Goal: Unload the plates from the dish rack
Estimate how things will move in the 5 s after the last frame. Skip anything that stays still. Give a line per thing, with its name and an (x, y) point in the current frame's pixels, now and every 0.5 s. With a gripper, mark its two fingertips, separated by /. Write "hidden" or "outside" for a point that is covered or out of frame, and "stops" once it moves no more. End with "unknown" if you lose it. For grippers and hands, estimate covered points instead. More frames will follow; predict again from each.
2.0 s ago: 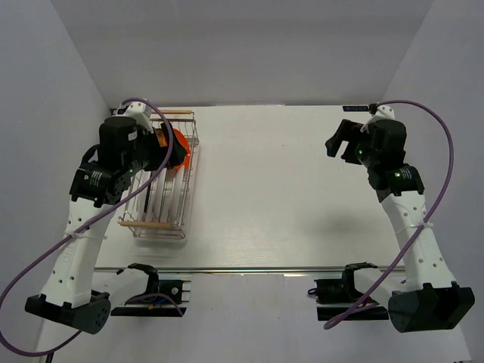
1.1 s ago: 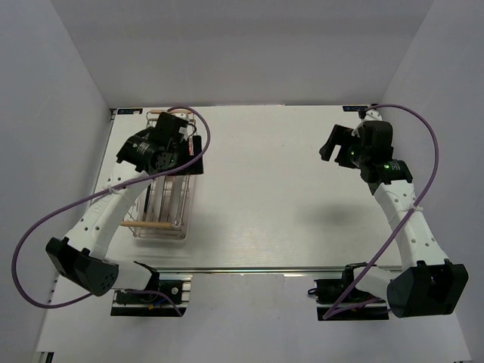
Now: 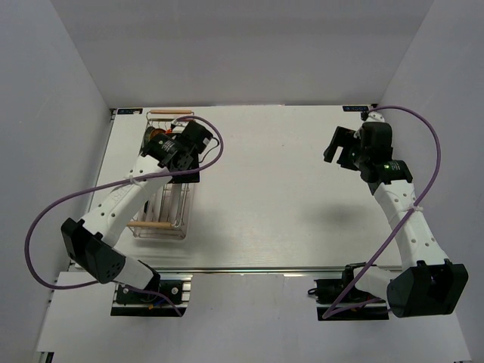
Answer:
white plate with red characters: (176, 194) (175, 194) (173, 193) (175, 187) (177, 179) (178, 172) (200, 141) (258, 167) (273, 179) (280, 173) (288, 167)
robot's left gripper: (172, 180)/(189, 180) (172, 181)/(181, 181) (171, 180)/(177, 180) (170, 179)/(175, 179) (170, 171)/(175, 172) (168, 160)/(172, 160) (172, 128)/(174, 128) (240, 154)/(241, 154) (255, 165)/(256, 165) (256, 159)/(257, 159) (227, 148)/(250, 149)
robot's right gripper: (326, 152)/(349, 159) (326, 154)/(350, 161) (328, 155)/(352, 162) (329, 155)/(353, 162) (329, 155)/(353, 162) (329, 155)/(353, 162) (328, 154)/(353, 161) (333, 149)/(357, 157) (313, 162)/(335, 167) (297, 176)/(299, 175) (310, 172)/(310, 172)

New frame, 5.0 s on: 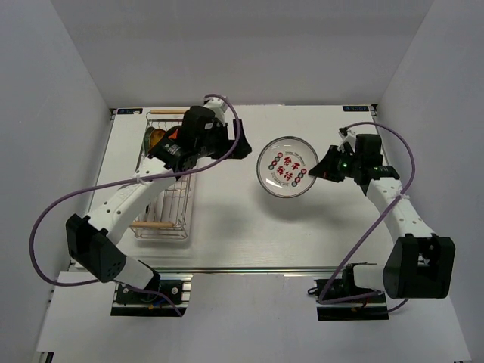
white plate with red characters: (287, 167) (320, 169) (319, 175) stops
white plate with red characters: (160, 194) (160, 194) (160, 194) (160, 194) (160, 194) (160, 194) (160, 194) (159, 193) (170, 180) (193, 166) (222, 150)
robot's left gripper: (227, 148)/(250, 149) (168, 166)/(196, 160) (155, 175)/(183, 170) (156, 176)/(185, 171) (159, 176)/(188, 173) (157, 180)/(175, 178) (157, 185)/(168, 183) (156, 185)/(161, 185) (157, 167)/(159, 167) (150, 150)/(152, 150) (191, 137)/(192, 137)
robot's right gripper: (310, 172)/(310, 172) (339, 178)/(339, 178) (336, 184)/(338, 188) (337, 182)/(350, 197) (353, 178)/(369, 194) (353, 180)/(370, 196) (353, 183)/(371, 199) (354, 185)/(371, 201) (353, 185)/(371, 201) (346, 177)/(362, 191) (318, 155)/(330, 158)

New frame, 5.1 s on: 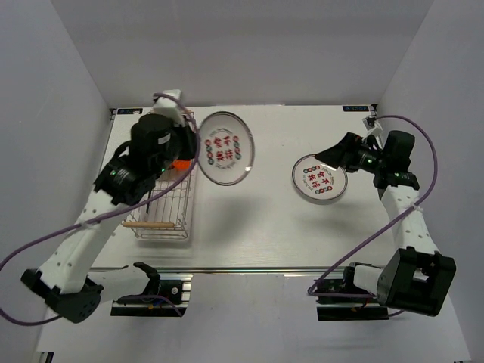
white plate with red characters: (225, 148) (255, 167) (264, 170) (290, 158) (327, 166) (324, 173) (320, 176) (316, 175) stops
robot's left gripper: (198, 137)/(199, 137) (243, 149)/(244, 150) (240, 148)/(243, 149) (190, 148)/(217, 146) (147, 172)/(176, 164) (140, 178)/(169, 171) (137, 179)/(166, 171) (136, 183)/(164, 174) (138, 187)/(161, 182) (140, 186)/(145, 185) (141, 178)/(146, 177)
robot's right gripper: (316, 155)/(327, 157) (292, 160)/(301, 155) (286, 166)/(286, 166) (314, 160)/(314, 160) (344, 173)/(345, 174) (342, 179)/(344, 181) (331, 179)/(348, 192) (332, 180)/(351, 191) (337, 174)/(357, 185) stops

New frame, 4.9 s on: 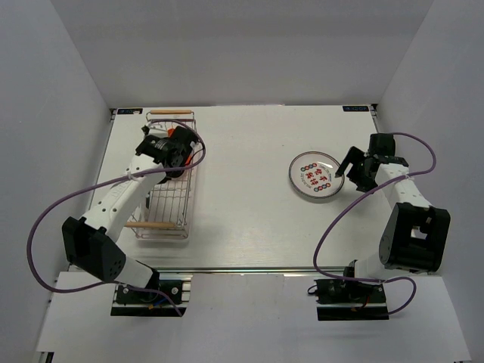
green-rimmed white plate: (148, 191) (159, 167) (173, 150) (241, 168) (253, 170) (272, 166) (309, 161) (321, 169) (321, 173) (317, 175) (316, 174)
robot's left gripper: (141, 180)/(146, 180) (138, 159)/(140, 158) (145, 146)/(147, 146) (221, 152)/(222, 153) (238, 152)/(239, 153) (218, 145)/(239, 150) (163, 162)/(189, 155) (157, 166)/(183, 158) (158, 168)/(185, 160) stops
robot's right gripper: (337, 176)/(357, 188) (337, 178)/(357, 189) (326, 164)/(344, 173) (298, 155)/(308, 152) (282, 165)/(283, 164) (292, 163)/(292, 163) (335, 166)/(336, 166) (341, 175)/(341, 175) (336, 177)/(344, 183) (328, 176)/(346, 188) (327, 174)/(346, 184)

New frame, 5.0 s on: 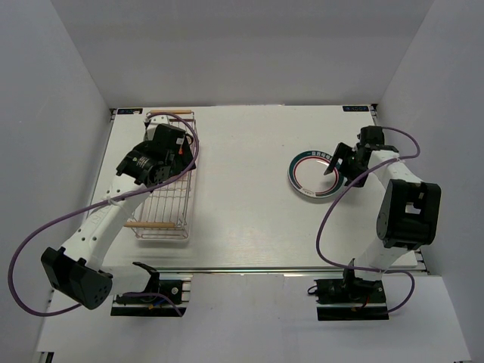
small orange plate: (177, 149) (177, 149) (177, 149) (177, 149) (178, 150) (178, 150) (167, 141) (181, 127) (233, 140) (259, 156) (263, 161)
robot's left gripper: (160, 170)/(186, 162) (156, 161)/(182, 154) (151, 150)/(176, 142) (158, 151)/(179, 145) (160, 156)/(176, 152) (167, 154)/(167, 154) (155, 147)/(155, 147) (147, 126)/(147, 125) (220, 143)/(221, 143) (247, 160)/(247, 160) (245, 161)/(247, 162)
robot's right gripper: (326, 173)/(345, 184) (342, 164)/(363, 176) (343, 165)/(363, 177) (341, 167)/(362, 179) (341, 167)/(362, 180) (341, 167)/(362, 180) (340, 167)/(360, 179) (321, 153)/(338, 161) (294, 158)/(306, 156) (276, 165)/(285, 163) (280, 163)/(280, 163)

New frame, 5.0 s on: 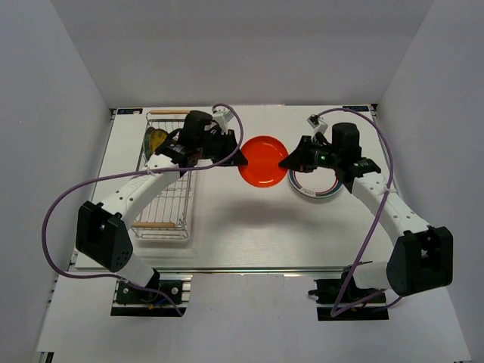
small orange plate: (263, 161) (267, 167) (255, 174) (256, 178) stops
small yellow patterned plate: (164, 149) (164, 149) hidden hidden (164, 149) (164, 149) (164, 149) (166, 150) (166, 150) (162, 147) (158, 132)
robot's left gripper: (245, 161)/(247, 162) (188, 158)/(213, 151) (163, 165)/(189, 155) (156, 168)/(181, 157) (146, 163)/(169, 151) (148, 157)/(169, 146) (149, 157)/(166, 149) (152, 158)/(160, 154) (154, 158)/(154, 158) (149, 154)/(149, 154) (147, 137)/(148, 137)
robot's right gripper: (280, 163)/(280, 163) (282, 171)/(282, 171) (269, 176)/(270, 176) (265, 177)/(274, 180) (265, 161)/(284, 166) (273, 163)/(293, 167) (283, 164)/(304, 168) (292, 167)/(314, 172) (300, 165)/(322, 171) (302, 168)/(325, 173) (290, 165)/(311, 168)

